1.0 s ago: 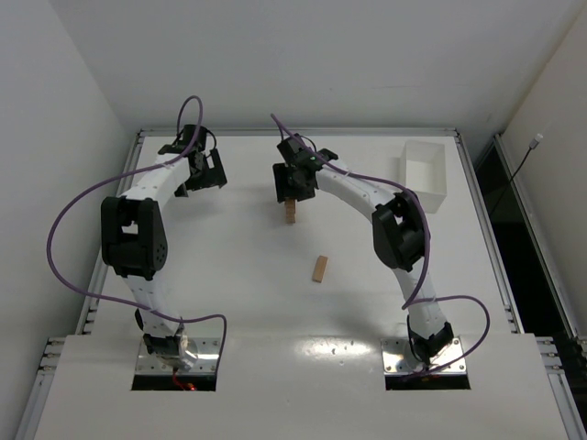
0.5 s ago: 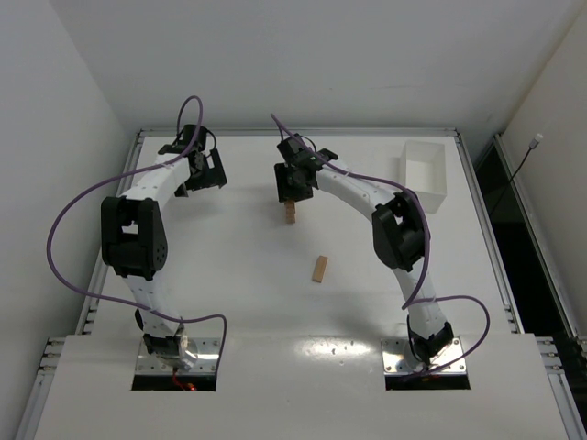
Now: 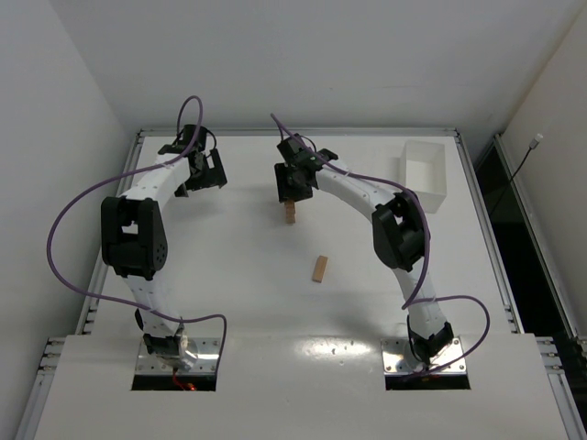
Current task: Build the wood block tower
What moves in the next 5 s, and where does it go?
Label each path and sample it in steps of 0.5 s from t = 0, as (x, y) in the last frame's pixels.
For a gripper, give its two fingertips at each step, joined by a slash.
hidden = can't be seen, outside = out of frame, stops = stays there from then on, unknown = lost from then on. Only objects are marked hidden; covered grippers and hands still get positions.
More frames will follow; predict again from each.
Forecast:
wooden block: (320, 269) (320, 269) (320, 269) (320, 269) (320, 269) (320, 269) (320, 269) (320, 269) (320, 269) (318, 264) (318, 242)
robot's left gripper: (192, 194)/(220, 186) (192, 194)/(220, 186) (192, 194)/(221, 186) (192, 194)/(221, 186) (192, 198)/(221, 191) (241, 218)/(270, 225) (313, 247)/(330, 262) (315, 262)/(329, 274) (313, 268)/(324, 276) (317, 267)/(321, 270) (318, 246)/(322, 248)
robot's right gripper: (282, 201)/(292, 200) (282, 201)/(292, 200) (285, 200)/(295, 199) (279, 200)/(296, 198) (279, 201)/(303, 190) (356, 173)/(387, 162) (402, 226)/(431, 229) stops

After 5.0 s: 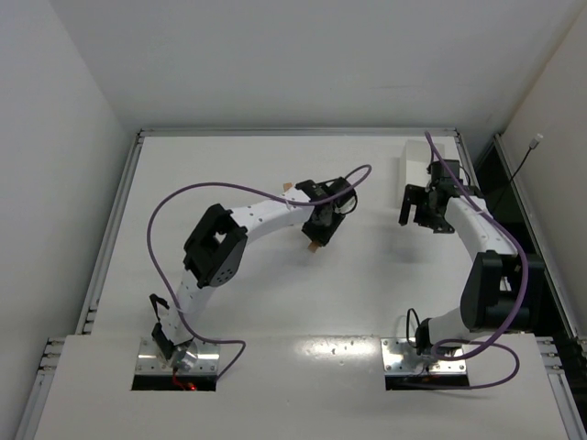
wooden block: (318, 240) (325, 197) (286, 163) (286, 169) (288, 178) (289, 187) stops
robot's left gripper: (318, 242)/(322, 245) (326, 199)/(331, 201) (286, 163)/(291, 163) (289, 181)/(294, 181) (290, 186)/(295, 186) (289, 192)/(294, 192) (290, 191)/(296, 191) (286, 192)/(297, 191) (274, 179)/(298, 179) (218, 179)/(249, 178) (194, 206)/(224, 207)
robot's right gripper: (401, 223)/(429, 229) (398, 223)/(424, 229) (395, 224)/(420, 230) (391, 224)/(415, 229) (389, 223)/(414, 228) (388, 223)/(413, 228) (388, 223)/(412, 228) (387, 223)/(412, 228) (368, 213)/(392, 215) (354, 179)/(378, 178) (365, 182)/(390, 176)

